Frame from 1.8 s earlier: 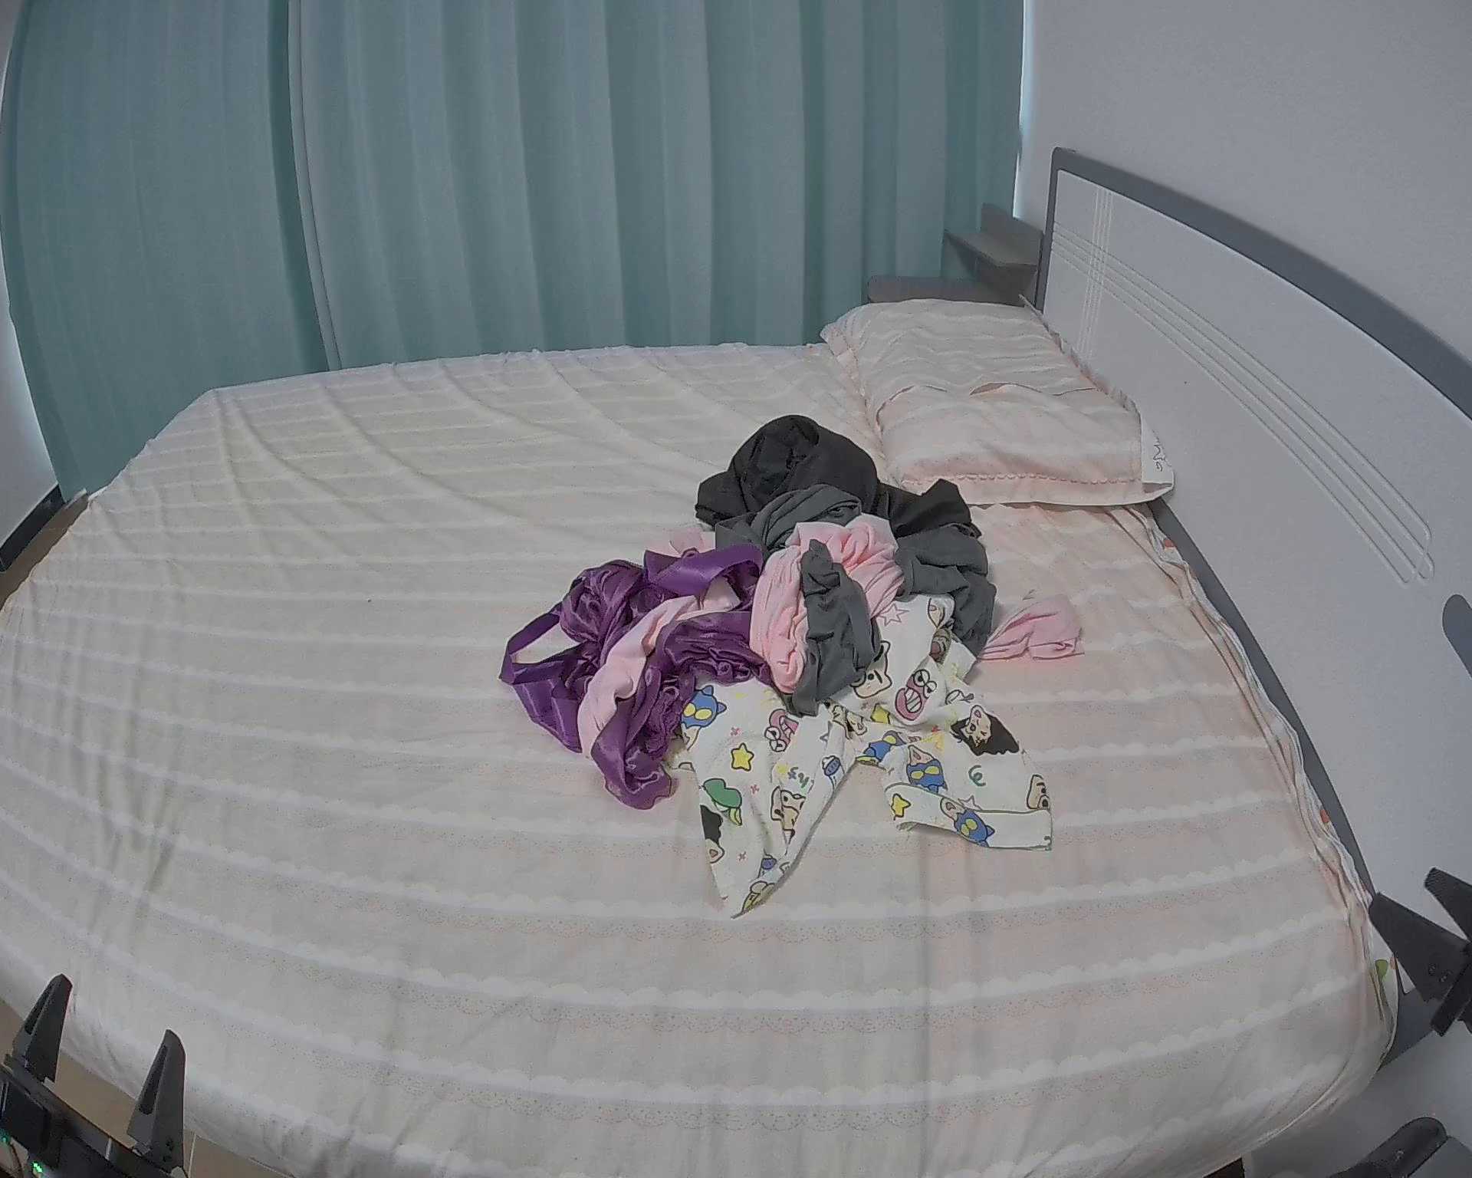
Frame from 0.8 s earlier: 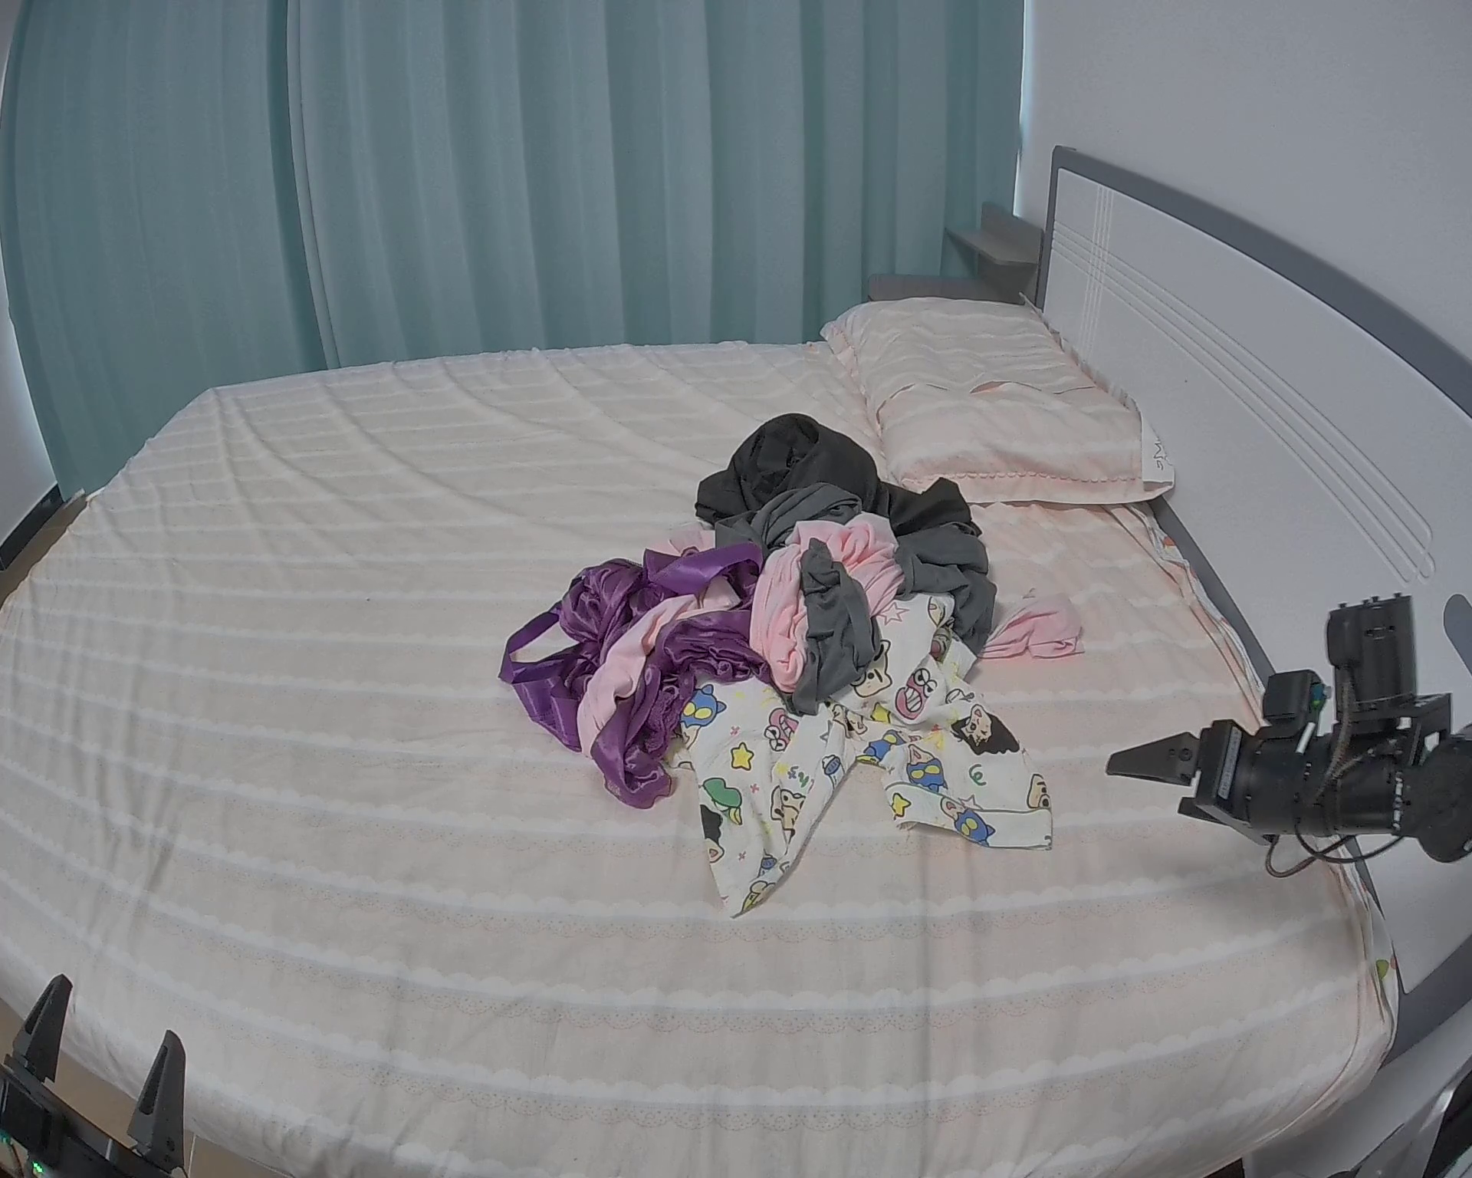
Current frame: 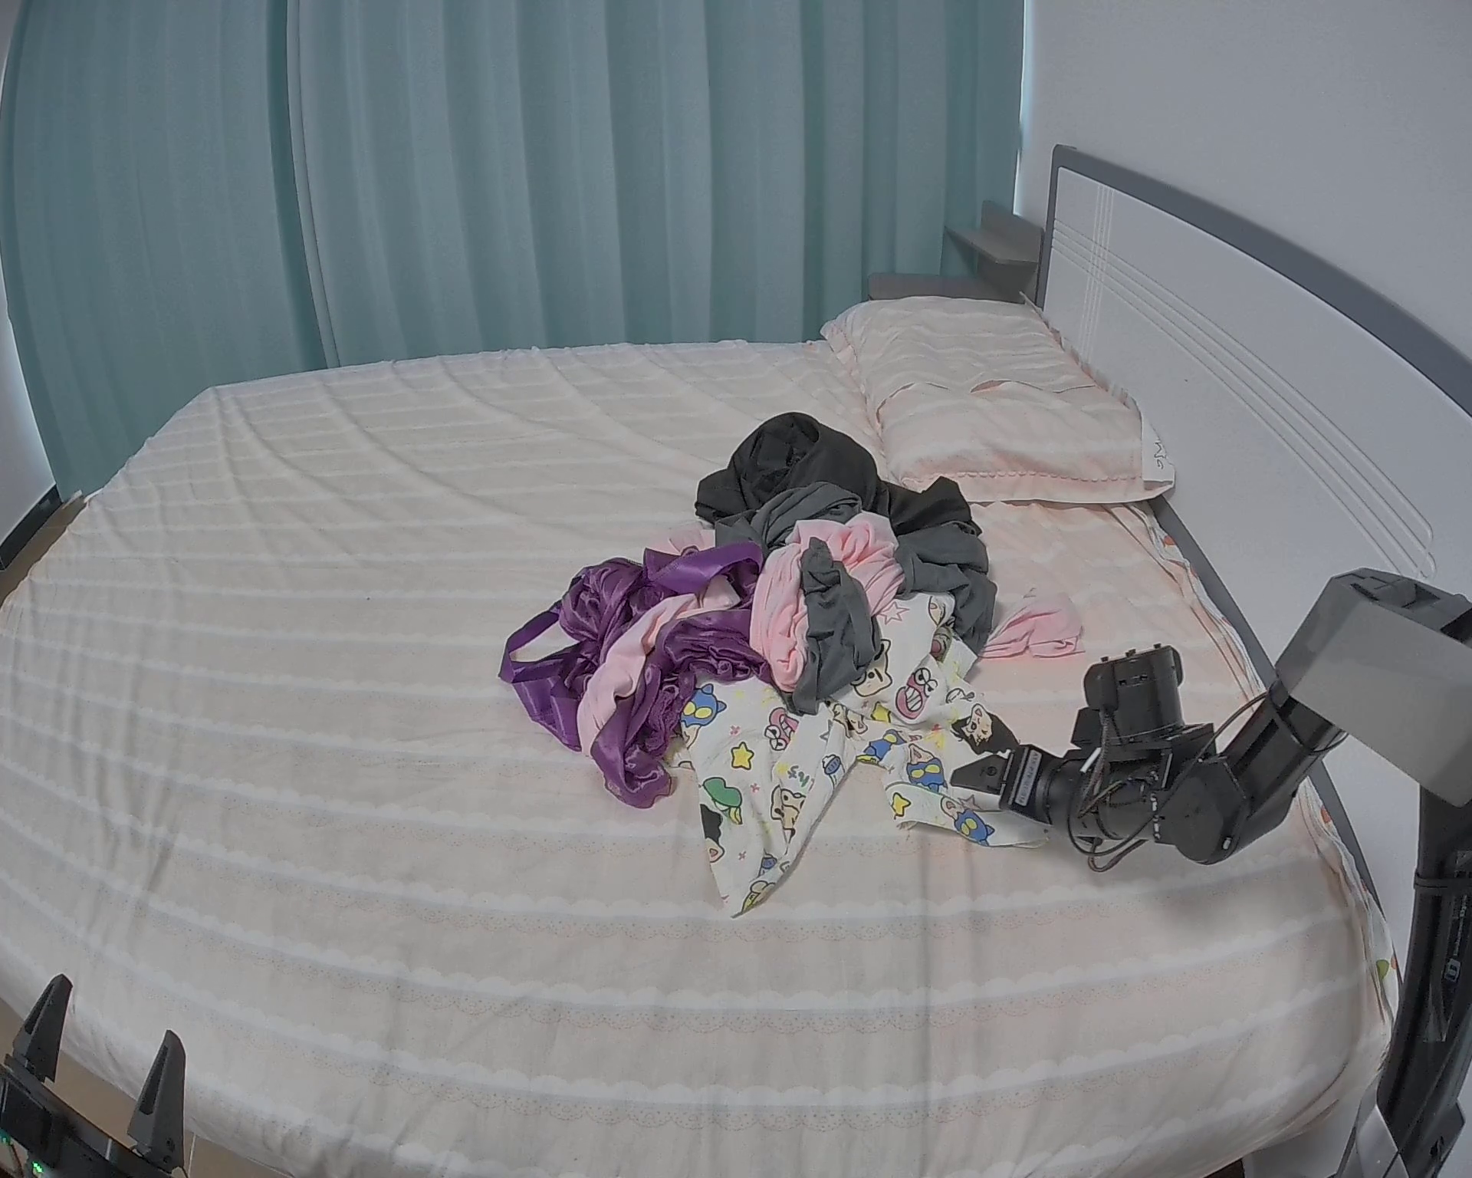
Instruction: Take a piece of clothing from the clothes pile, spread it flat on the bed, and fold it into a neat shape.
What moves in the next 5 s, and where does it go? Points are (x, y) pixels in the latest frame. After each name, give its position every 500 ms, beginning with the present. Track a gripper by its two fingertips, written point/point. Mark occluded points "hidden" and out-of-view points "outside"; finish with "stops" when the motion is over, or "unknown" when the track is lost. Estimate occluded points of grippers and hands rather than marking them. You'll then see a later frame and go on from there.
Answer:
white cartoon-print pajama shirt: (851, 748) (847, 748) (839, 748) (843, 750) (866, 766) (892, 787) stops
robot's left gripper: (68, 980)/(171, 1034) (68, 980)/(171, 1034) (68, 980)/(171, 1034) (68, 979)/(172, 1035) (81, 977)/(193, 1050) (55, 934)/(153, 1013) (143, 780)/(243, 884) (468, 820)/(587, 897) (662, 832)/(796, 883) (732, 824)/(864, 855) (738, 776)/(866, 777)
robot's right gripper: (959, 778)/(1037, 812) (896, 793)/(975, 816) (944, 812)/(951, 814) (978, 817)/(985, 819) (1029, 859)/(1036, 859) (1107, 854)/(1112, 853) (1101, 846)/(1106, 846) (1079, 819)/(1084, 819) (1062, 783)/(1068, 783) (1060, 753)/(1065, 754) (1080, 728)/(1084, 729)

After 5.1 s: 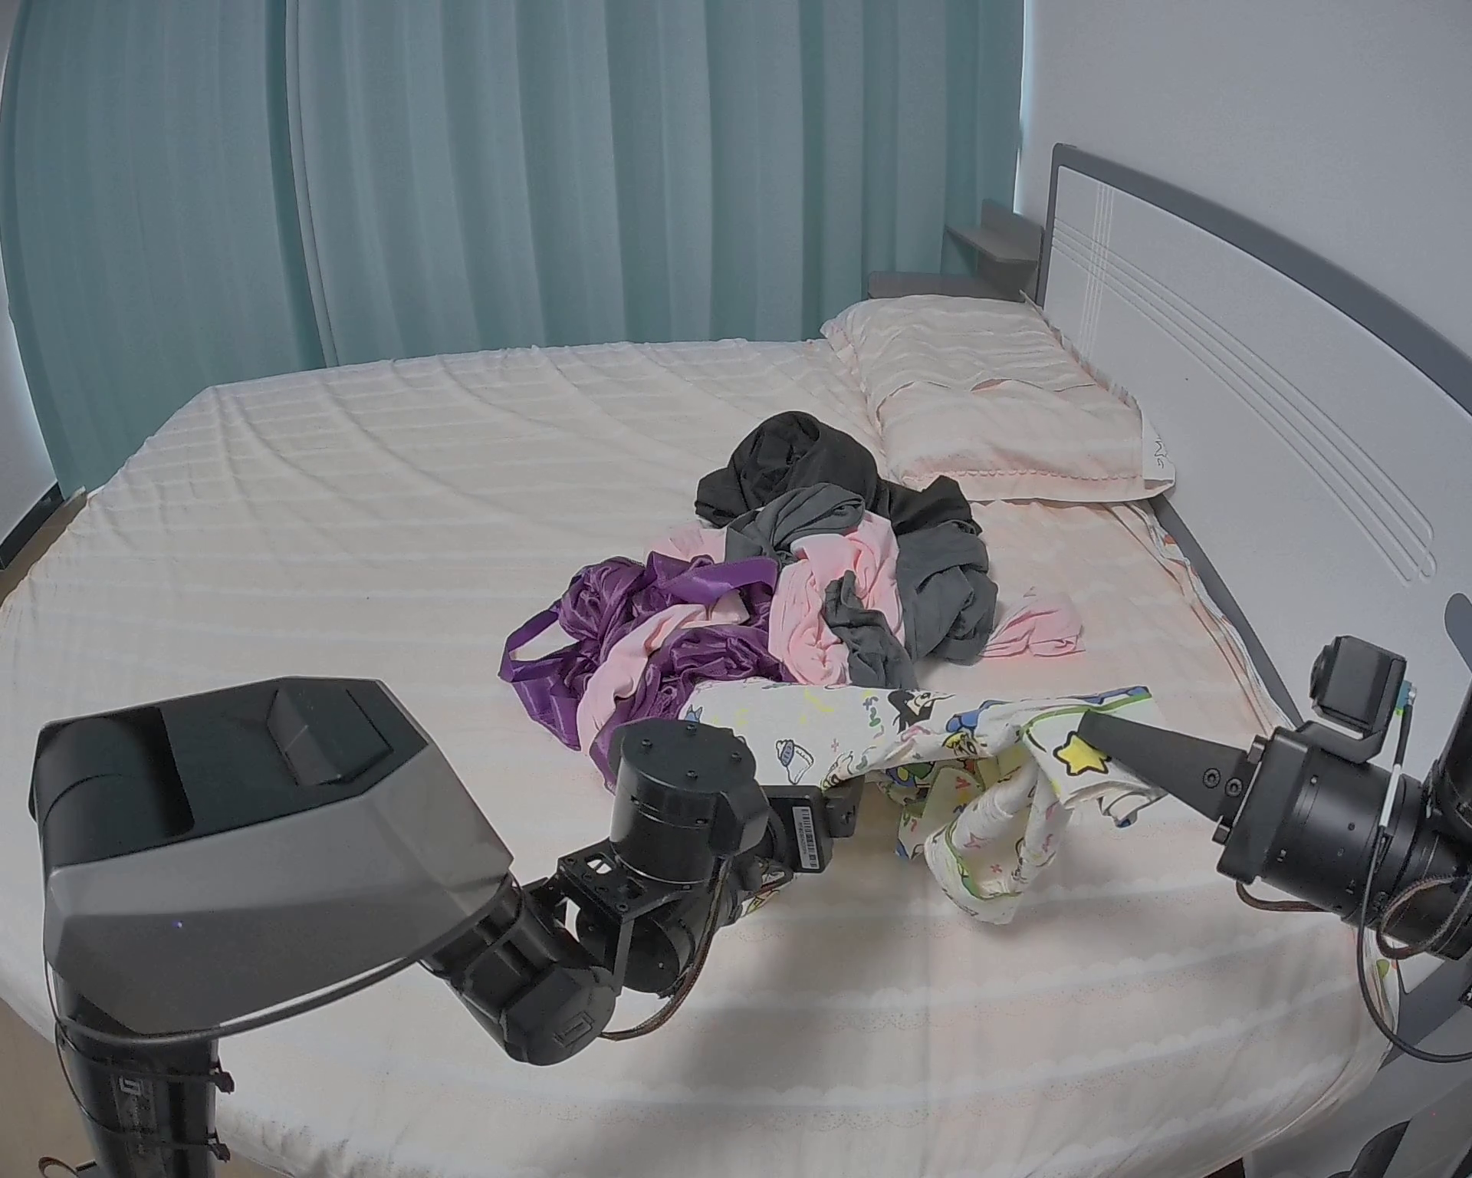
white cartoon-print pajama shirt: (895, 780) (921, 759) (927, 748) (922, 751) (901, 756) (863, 747) (817, 734) (808, 760) (800, 786) (794, 807) (794, 806)
robot's left gripper: (723, 770)/(850, 768) (652, 765)/(771, 754) (650, 788)/(762, 777) (687, 798)/(692, 797) (624, 725)/(629, 724) (473, 593)/(479, 591) (381, 603)/(386, 601) (378, 719)/(383, 717) (382, 738)/(387, 736) (375, 731)/(379, 729) (347, 709)/(351, 707)
robot's right gripper: (1089, 722)/(1093, 723) (1137, 610)/(1139, 613) (1121, 538)/(1123, 542) (1112, 550)/(1115, 554) (1124, 561)/(1127, 565) (1185, 468)/(1189, 474) (1187, 524)/(1191, 529) (1150, 687)/(1156, 691) (1147, 707)/(1152, 711) (1157, 697)/(1163, 702) (1172, 678)/(1177, 682)

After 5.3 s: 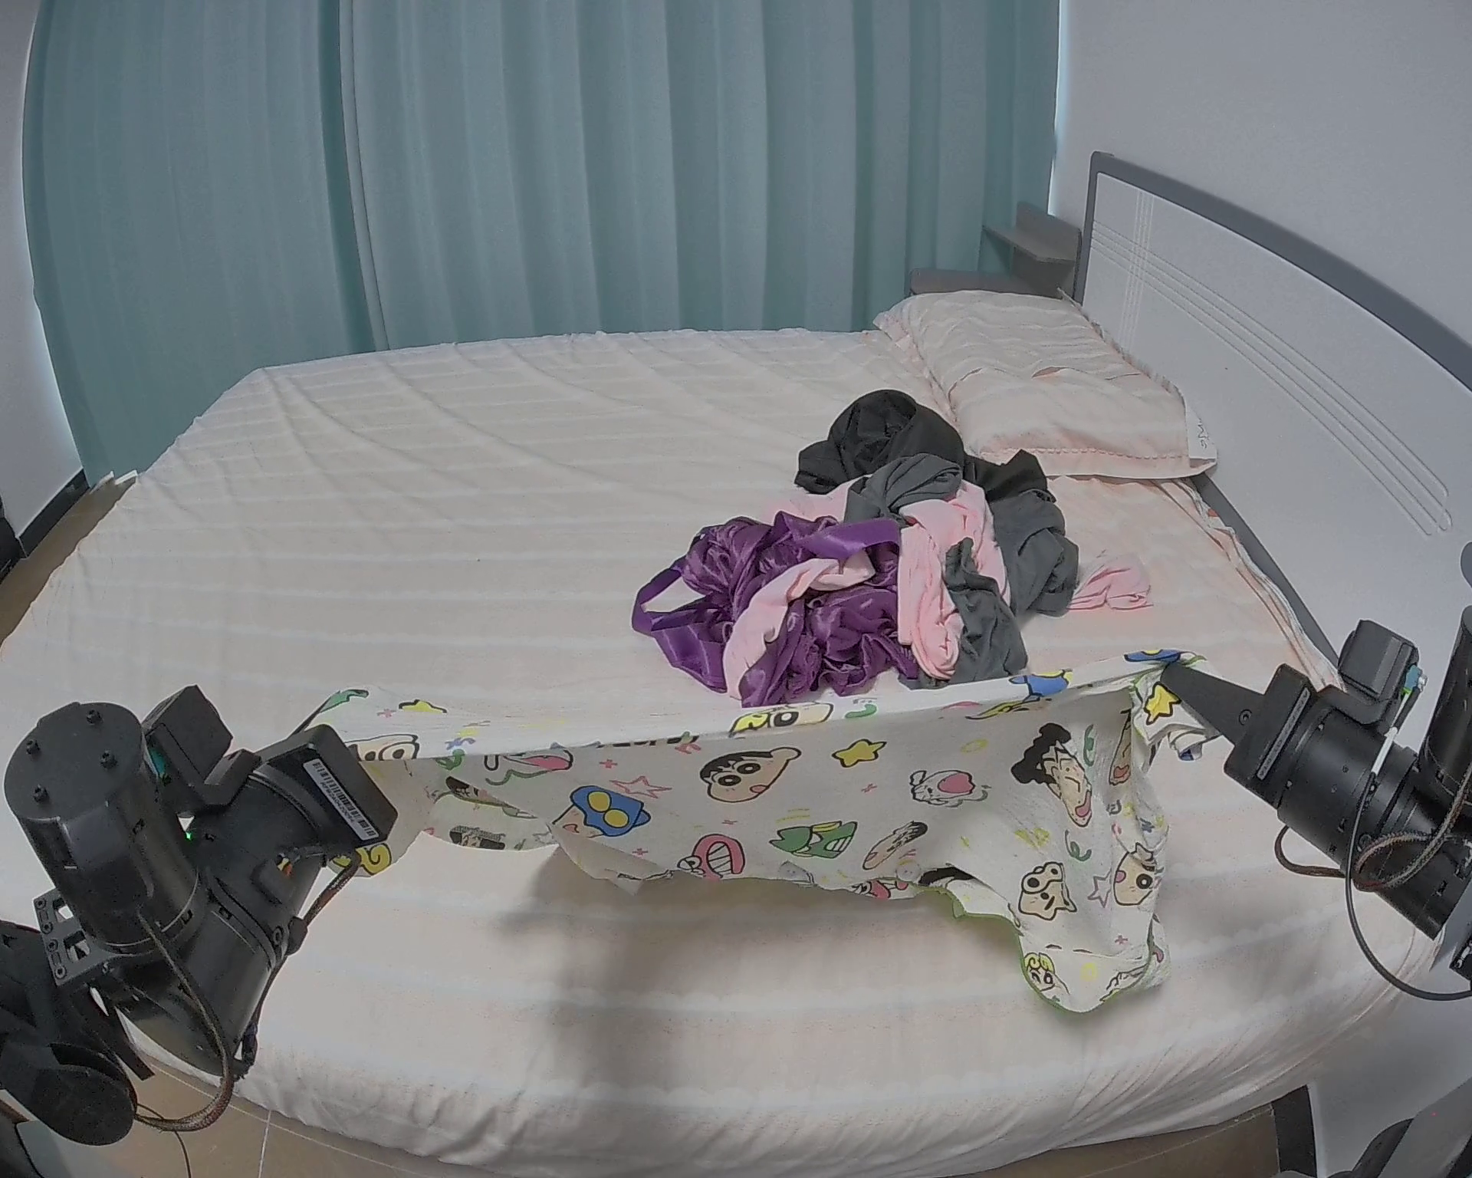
white cartoon-print pajama shirt: (794, 805) (794, 807) (794, 808) (794, 810) (798, 813) (821, 814) (823, 802) (814, 763) (799, 701) (793, 706) (789, 748)
robot's left gripper: (338, 702)/(343, 700) (340, 705)/(345, 703) (342, 706)/(347, 704) (342, 706)/(347, 704) (347, 712)/(352, 710) (373, 732)/(378, 730) (344, 738)/(348, 737) (261, 596)/(266, 594) (254, 478)/(259, 475) (361, 483)/(366, 480) (436, 513)/(441, 511)
robot's right gripper: (1181, 669)/(1186, 673) (1181, 669)/(1186, 673) (1182, 661)/(1188, 665) (1183, 659)/(1188, 664) (1184, 659)/(1189, 664) (1204, 636)/(1209, 641) (1289, 679)/(1289, 679) (1413, 533)/(1410, 535) (1369, 385)/(1369, 390) (1215, 417)/(1219, 422) (1132, 454)/(1138, 459)

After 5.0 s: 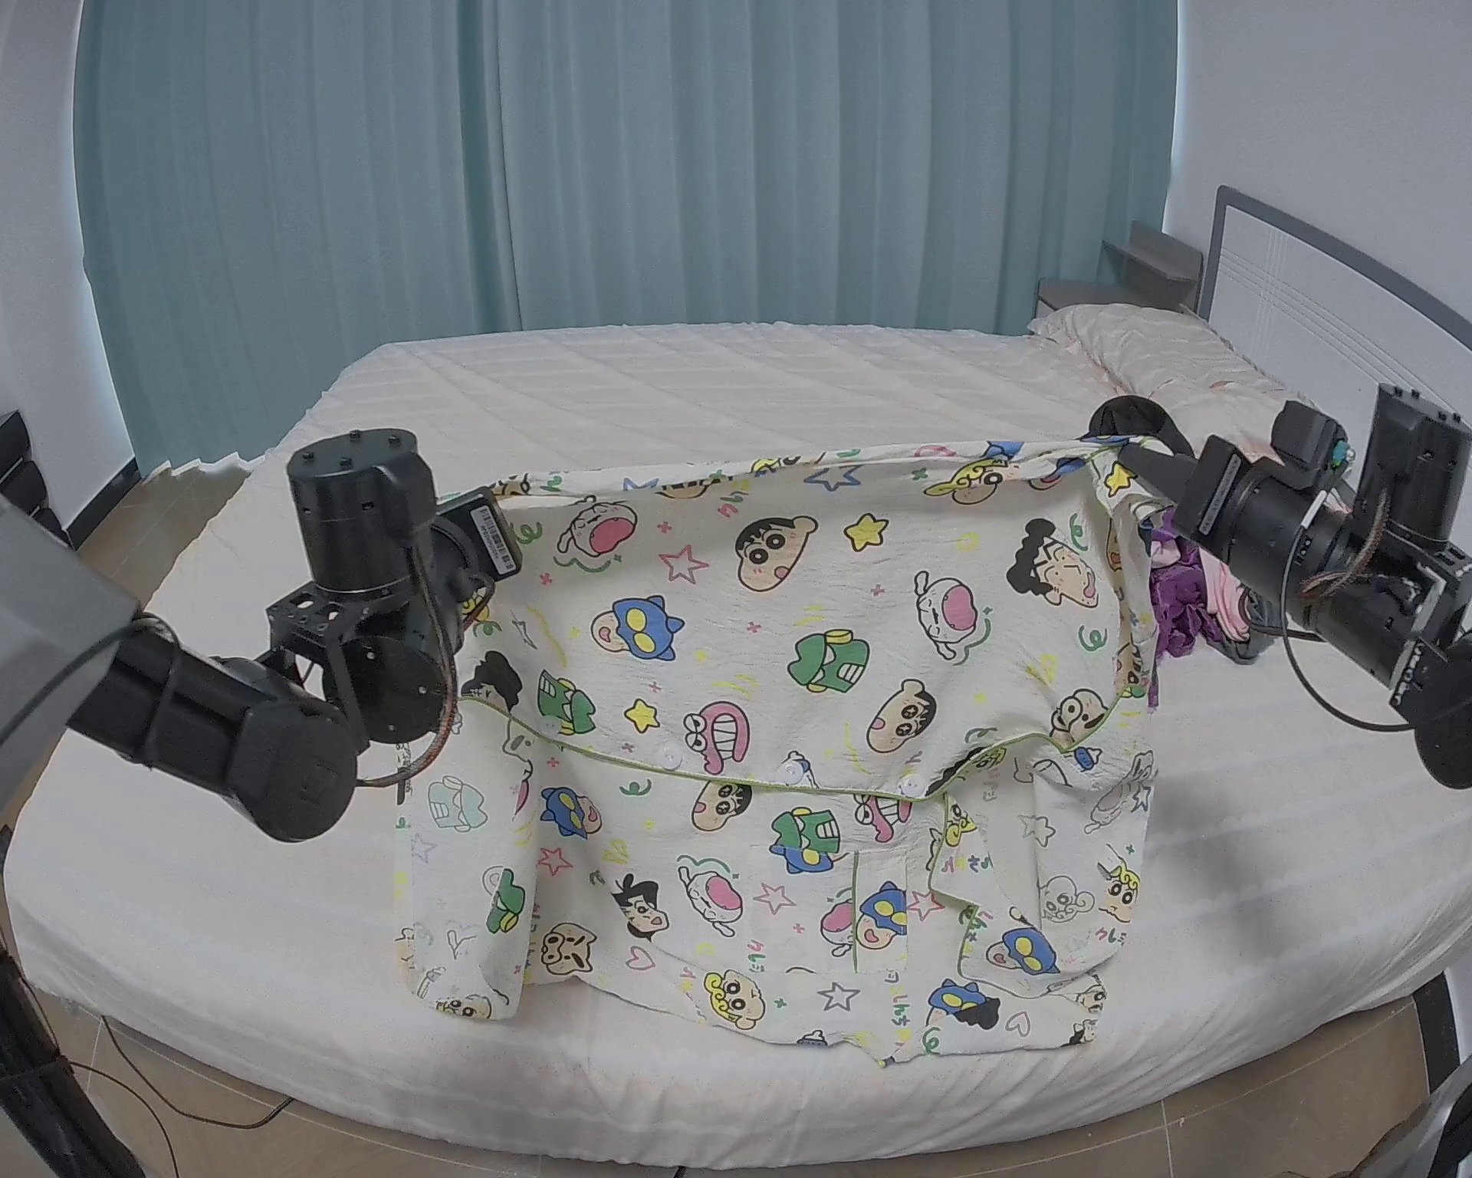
white cartoon-print pajama shirt: (789, 748) (772, 791) (763, 823) (756, 843) (754, 844) (754, 844) (754, 844) (754, 844) (773, 844) stops
robot's left gripper: (436, 513)/(441, 511) (490, 581)/(494, 579) (442, 629)/(538, 593) (379, 627)/(470, 590) (375, 579)/(469, 539) (364, 663)/(462, 611) (360, 726)/(450, 654) (362, 769)/(450, 698) (371, 813)/(464, 749) (389, 856)/(483, 801) (368, 875)/(453, 819)
robot's right gripper: (1132, 454)/(1138, 459) (1064, 514)/(1070, 518) (984, 512)/(1057, 571) (1029, 562)/(1093, 627) (1048, 686)/(1119, 738) (1076, 793)/(1143, 828) (1052, 830)/(1113, 859) (1064, 847)/(1068, 850) (1148, 803)/(1151, 806) (1173, 776)/(1199, 801) (1153, 782)/(1195, 850)

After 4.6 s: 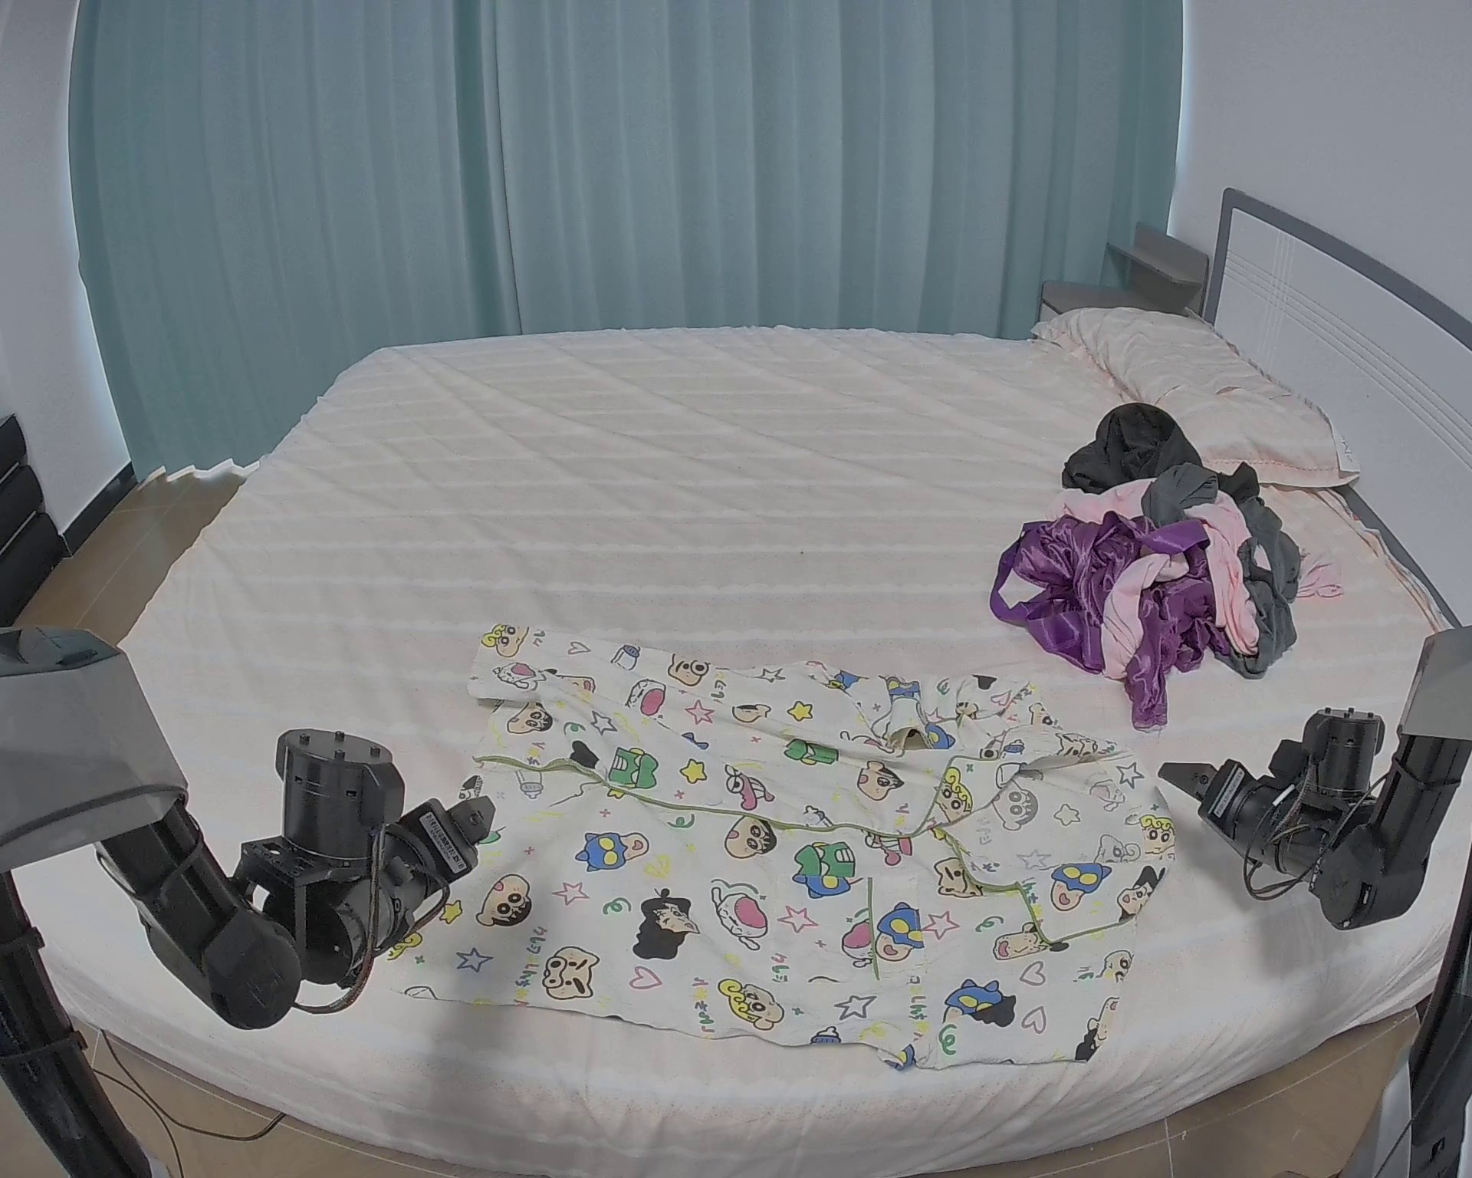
white cartoon-print pajama shirt: (782, 847) (782, 847) (782, 847) (782, 847) (782, 847) (782, 834) (782, 818) (782, 802) (785, 787) (789, 772) (794, 757)
robot's left gripper: (390, 861)/(482, 806) (361, 881)/(444, 824) (380, 901)/(460, 846) (425, 889)/(428, 887) (412, 882)/(415, 880) (373, 893)/(456, 840) (388, 902)/(477, 853) (382, 924)/(476, 882) (404, 929)/(493, 882) (439, 881)/(443, 878) (437, 809)/(441, 806)
robot's right gripper: (1166, 771)/(1208, 812) (1147, 786)/(1190, 854) (1139, 795)/(1183, 862) (1139, 795)/(1183, 862) (1135, 806)/(1185, 867) (1098, 868)/(1164, 909) (1052, 961)/(1130, 981) (1041, 935)/(1116, 958) (1033, 934)/(1106, 957) (1055, 925)/(1059, 926) (1064, 793)/(1066, 795)

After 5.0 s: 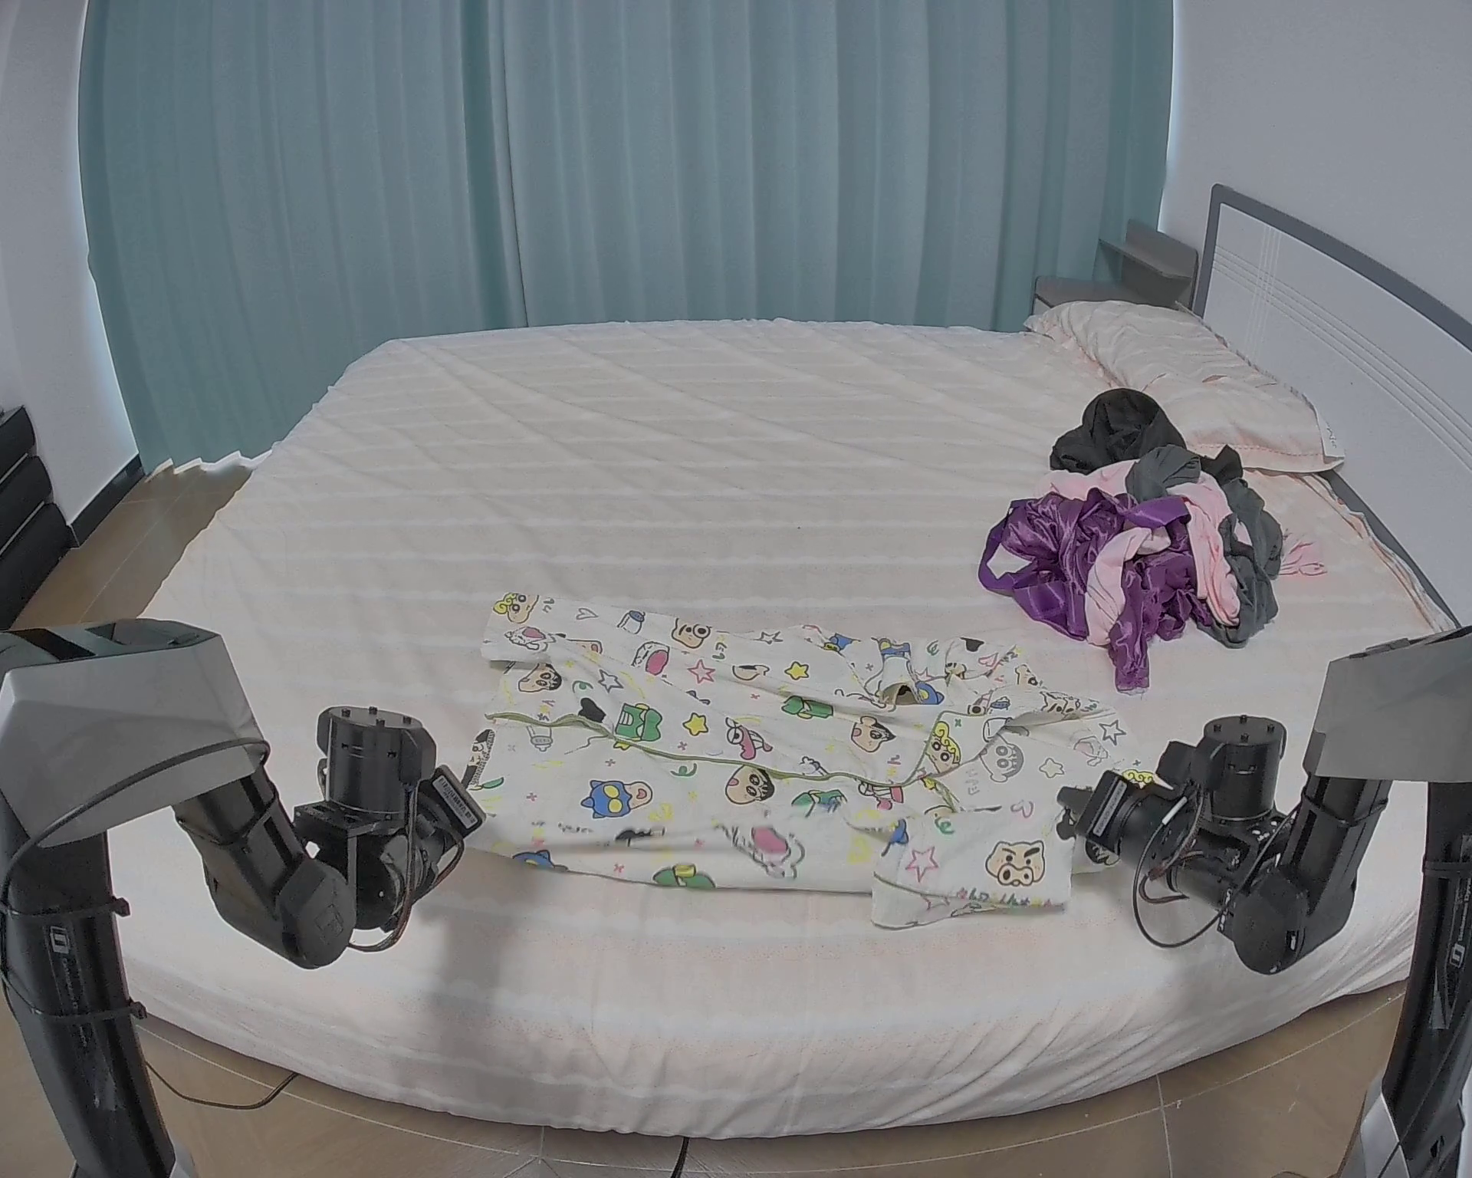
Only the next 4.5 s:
white cartoon-print pajama shirt: (794, 757) (794, 755) (794, 754) (794, 752) (794, 752) (794, 755) (792, 773) (784, 801) (777, 819) (770, 836)
robot's left gripper: (437, 809)/(441, 806) (454, 793)/(457, 790) (455, 796)/(458, 793) (452, 795)/(456, 792) (449, 795)/(453, 791) (437, 789)/(441, 786) (422, 819)/(427, 816) (401, 888)/(406, 886) (391, 966)/(396, 964) (385, 1000)/(405, 996)
robot's right gripper: (1064, 793)/(1066, 795) (1031, 729)/(1079, 761) (1073, 743)/(1131, 783) (1014, 873)/(1087, 875) (970, 868)/(1044, 867) (1017, 888)/(1021, 888) (1065, 928)/(1068, 928) (1112, 998)/(1115, 998) (1131, 1040)/(1135, 1040) (1130, 1063)/(1144, 1060)

